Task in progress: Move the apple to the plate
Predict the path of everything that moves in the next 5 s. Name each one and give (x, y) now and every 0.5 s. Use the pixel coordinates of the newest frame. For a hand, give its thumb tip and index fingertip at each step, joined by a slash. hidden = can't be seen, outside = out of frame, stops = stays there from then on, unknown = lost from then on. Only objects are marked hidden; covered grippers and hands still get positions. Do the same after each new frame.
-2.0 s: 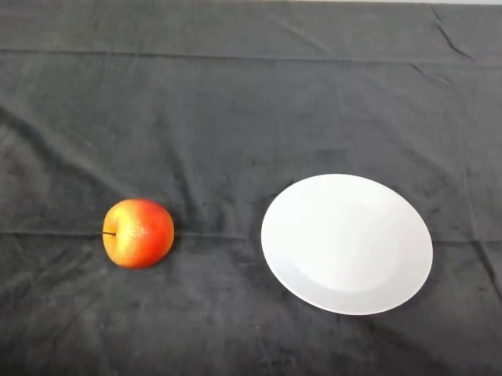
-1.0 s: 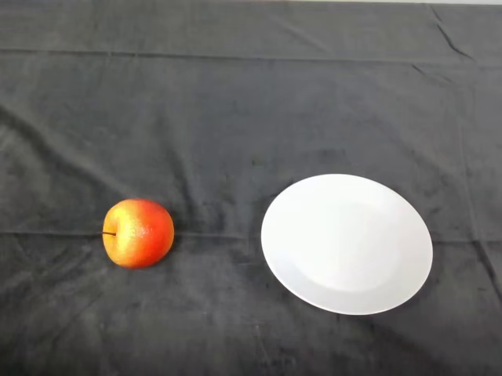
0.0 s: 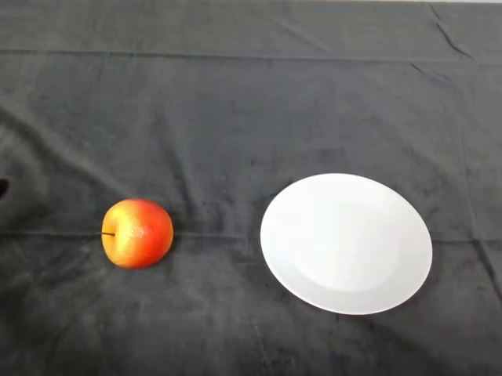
red and yellow apple: (138, 233) (138, 233) (147, 233) (157, 229) (150, 222) (155, 230) (159, 231) (194, 224) (242, 210) (286, 219) (307, 251)
black robot hand: (5, 183)/(0, 125) (79, 206)/(0, 114) (125, 229)/(24, 117) (155, 251)/(79, 122) (171, 277)/(127, 136) (182, 260)/(185, 186) (184, 259)/(191, 190) (217, 258)/(228, 184) (263, 250)/(282, 172) (302, 262)/(336, 189) (319, 294)/(358, 227)

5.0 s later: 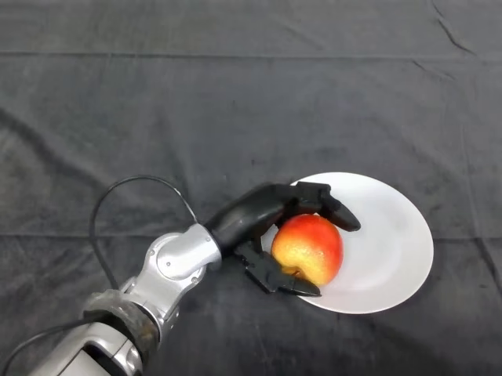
red and yellow apple: (307, 251) (324, 253) (344, 237) (336, 230) (341, 220) stops
black robot hand: (319, 294)/(358, 227) (330, 308)/(380, 209) (327, 307)/(367, 161) (288, 298)/(327, 136) (231, 280)/(241, 107) (169, 250)/(126, 83) (94, 229)/(5, 81) (41, 204)/(0, 90) outside outside outside

